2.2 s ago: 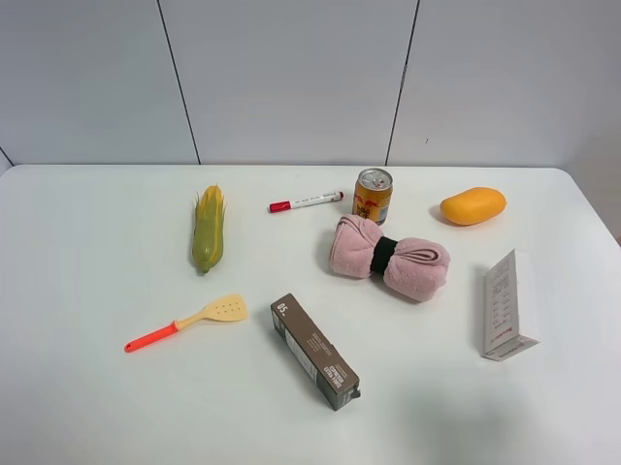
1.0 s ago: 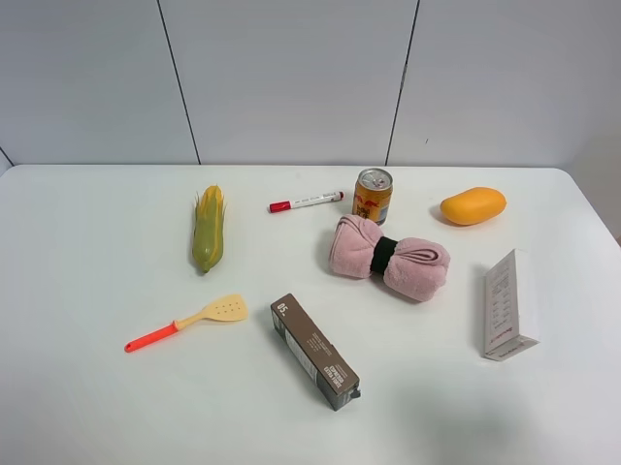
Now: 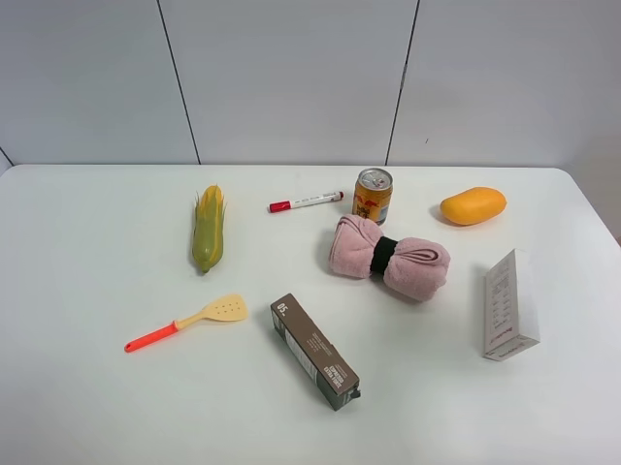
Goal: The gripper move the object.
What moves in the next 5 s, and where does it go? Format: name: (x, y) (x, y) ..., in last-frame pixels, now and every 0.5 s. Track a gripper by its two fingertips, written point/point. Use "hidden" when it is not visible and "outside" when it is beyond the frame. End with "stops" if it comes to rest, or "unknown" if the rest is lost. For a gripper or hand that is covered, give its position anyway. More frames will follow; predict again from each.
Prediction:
white carton with red lettering: (510, 305) (510, 305) (510, 305) (510, 305) (510, 305) (509, 305) (525, 294) (549, 198) (495, 92) (391, 135) (334, 187)
black robot gripper: outside outside (564, 256)/(619, 269) (518, 275)/(580, 287) (481, 290)/(544, 303) (488, 301)/(533, 302) (499, 294)/(541, 289) (510, 200)/(559, 191) (450, 102)/(499, 87) (355, 151)/(392, 135) (308, 200)/(338, 186)

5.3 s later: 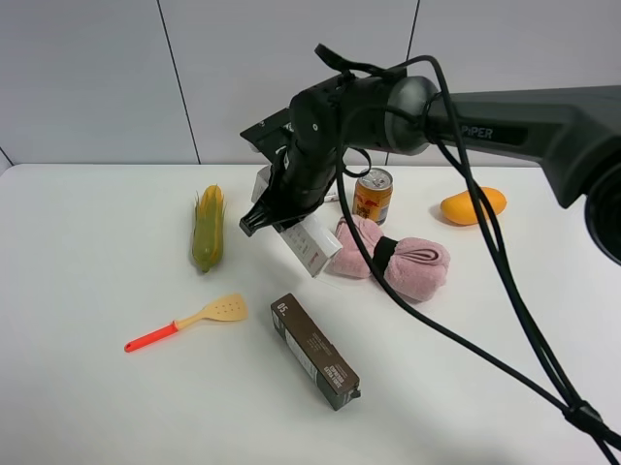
white carton with red lettering: (297, 221) (297, 246) (292, 250) (286, 250) (293, 251) (293, 251) (293, 250) (289, 252) stops
black robot gripper: (278, 231)/(303, 219) (280, 256)/(304, 243) (276, 259)/(300, 248) (271, 259)/(298, 248) (255, 276)/(322, 235) (251, 272)/(322, 232) (252, 271)/(325, 231) (242, 220)/(328, 181) (245, 151)/(351, 110) (276, 145)/(365, 108) (328, 151)/(409, 116)

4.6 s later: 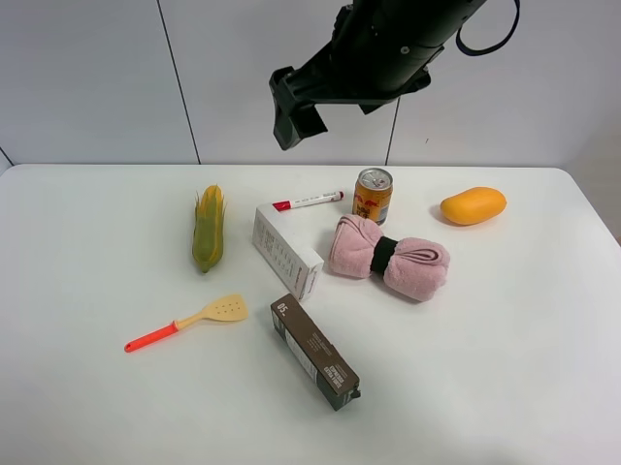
black robot gripper: (286, 149)/(368, 113) (348, 148)/(429, 114) outside outside outside outside outside outside outside outside outside

